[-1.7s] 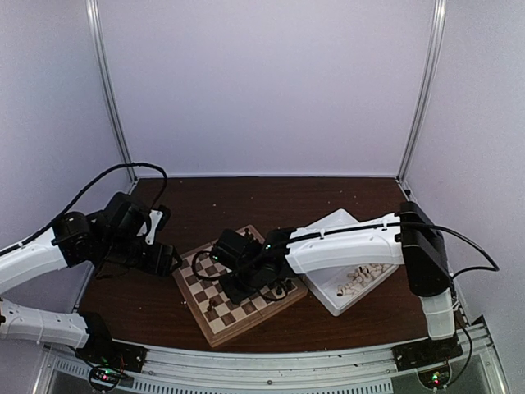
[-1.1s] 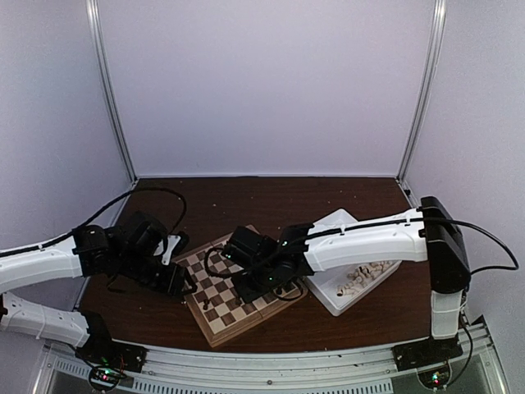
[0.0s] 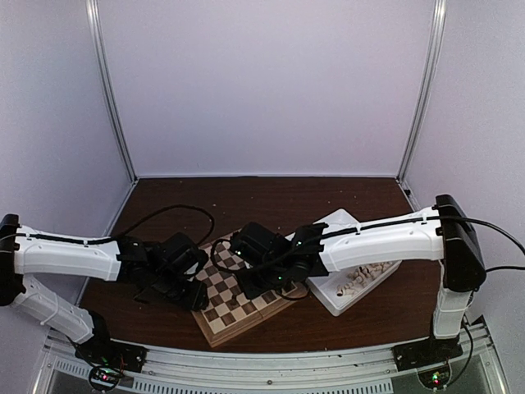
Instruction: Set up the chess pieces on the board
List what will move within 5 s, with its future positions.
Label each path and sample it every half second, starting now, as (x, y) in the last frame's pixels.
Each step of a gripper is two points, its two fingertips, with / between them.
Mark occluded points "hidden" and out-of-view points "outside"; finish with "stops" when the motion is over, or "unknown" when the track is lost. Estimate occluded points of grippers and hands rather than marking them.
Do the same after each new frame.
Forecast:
robot's left gripper: (194, 299)/(208, 303) (200, 301)/(206, 303) (193, 291)/(204, 294) (202, 291)/(216, 296) (221, 291)/(234, 296) (231, 293)/(244, 296) (233, 297)/(240, 299) (233, 296)/(237, 297) (232, 290)/(235, 291) (225, 272)/(228, 273) (212, 264)/(214, 265)
robot's right gripper: (240, 286)/(250, 281) (240, 286)/(250, 281) (242, 288)/(252, 283) (245, 283)/(255, 278) (277, 258)/(289, 255) (290, 252)/(302, 249) (296, 251)/(308, 249) (296, 251)/(309, 248) (296, 249)/(308, 246) (299, 250)/(311, 246) (300, 245)/(312, 242)

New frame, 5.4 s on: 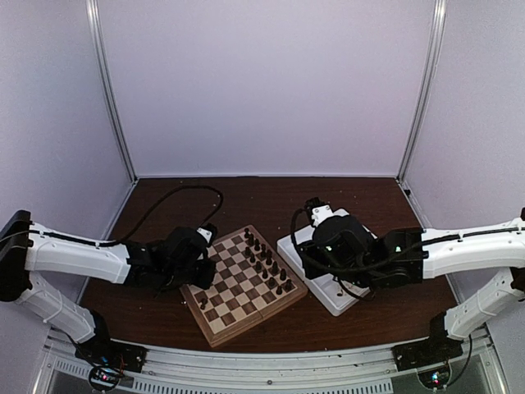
robot's left gripper: (211, 265)/(214, 267) (218, 266)/(221, 268) (221, 265)/(224, 266) (224, 269)/(227, 270) (221, 267)/(229, 272) (218, 258)/(230, 265) (221, 254)/(229, 260) (225, 256)/(232, 262) (229, 263)/(235, 268) (228, 265)/(235, 271) (223, 273)/(229, 279)
robot's right gripper: (297, 249)/(308, 245) (295, 249)/(307, 245) (295, 249)/(306, 245) (295, 249)/(306, 245) (294, 249)/(306, 245) (292, 251)/(304, 247) (293, 251)/(304, 248) (309, 245)/(321, 242) (319, 243)/(330, 240) stops

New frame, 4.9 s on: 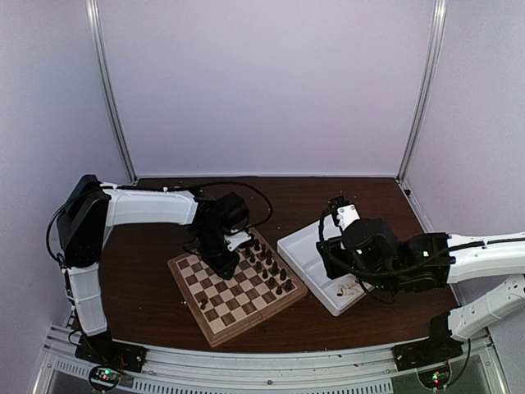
robot's left gripper: (223, 272)/(230, 279) (224, 273)/(231, 279) (227, 273)/(230, 277) (217, 270)/(220, 274) (217, 270)/(219, 274) (220, 272)/(221, 276) (220, 273)/(222, 277) (220, 273)/(222, 278) (209, 268)/(216, 282) (186, 283)/(198, 289) (179, 290)/(194, 294)
robot's right gripper: (317, 246)/(329, 242) (316, 247)/(327, 244) (315, 248)/(326, 244) (283, 255)/(293, 250) (243, 265)/(253, 265) (221, 267)/(230, 270) (219, 269)/(226, 272) (221, 270)/(223, 271) (237, 273)/(240, 273) (247, 286)/(250, 285) (243, 296)/(245, 294)

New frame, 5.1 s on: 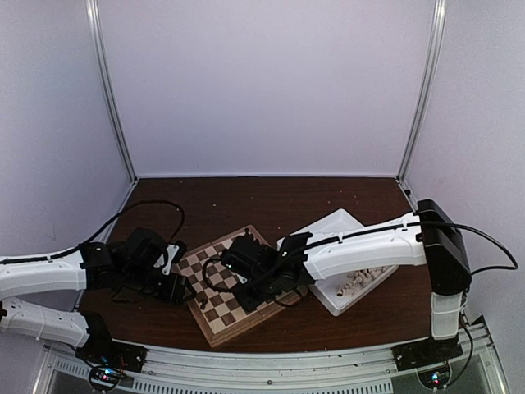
dark chess pawn: (203, 304) (203, 304) (203, 304) (203, 304) (203, 304) (204, 289) (204, 271) (205, 252) (209, 247) (212, 247) hidden
robot's left gripper: (180, 290)/(195, 294) (181, 291)/(197, 295) (189, 294)/(201, 297) (198, 296)/(211, 300) (198, 300)/(208, 303) (204, 299)/(209, 301) (206, 277)/(210, 278) (202, 247)/(205, 245) (204, 245)/(206, 241) (208, 243)/(210, 239) (209, 243)/(211, 238)
robot's right gripper: (242, 297)/(245, 295) (241, 298)/(246, 294) (239, 288)/(249, 281) (248, 271)/(258, 264) (250, 270)/(260, 264) (251, 269)/(260, 263) (251, 268)/(261, 261) (230, 259)/(240, 250) (207, 258)/(219, 248) (206, 258)/(217, 248) (207, 251)/(218, 243)

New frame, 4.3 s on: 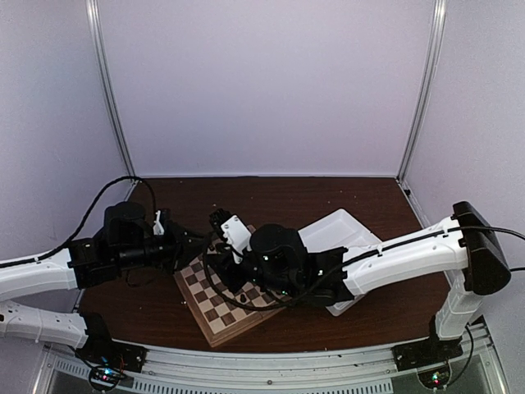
dark chess pawn: (212, 247) hidden hidden hidden hidden hidden hidden hidden (247, 286) stops
robot's left gripper: (208, 243)/(209, 239) (209, 242)/(211, 238) (209, 242)/(211, 238) (199, 246)/(205, 232) (161, 230)/(180, 222) (170, 248)/(191, 251) (173, 254)/(193, 260) (173, 255)/(193, 262) (173, 255)/(192, 262) (177, 259)/(193, 265) (206, 267)/(222, 277)
robot's right gripper: (204, 258)/(216, 248) (206, 254)/(217, 245) (210, 247)/(215, 243) (214, 250)/(217, 248) (233, 250)/(236, 248) (238, 271)/(241, 269) (244, 280)/(246, 278) (247, 285)/(249, 283) (245, 285)/(252, 280) (245, 269)/(253, 263) (301, 234)/(312, 227)

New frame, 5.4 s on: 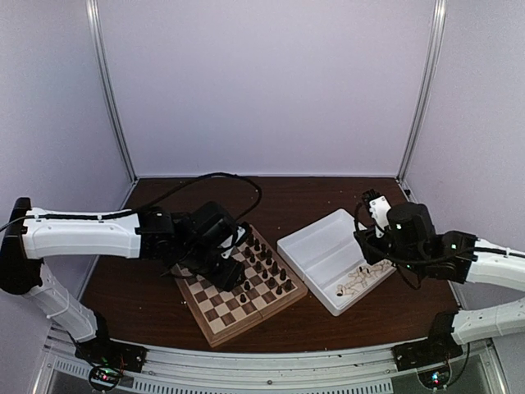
dark chess pawn: (247, 286) (247, 286) hidden hidden hidden hidden hidden hidden hidden hidden (243, 243)
robot's left gripper: (228, 271)/(244, 281) (238, 276)/(251, 284) (240, 280)/(251, 286) (245, 282)/(253, 286) (242, 283)/(250, 287) (245, 279)/(247, 281) (225, 250)/(227, 250) (234, 236)/(236, 237) (239, 239)/(241, 240) stops
robot's right gripper: (355, 234)/(368, 228) (364, 249)/(384, 240) stops

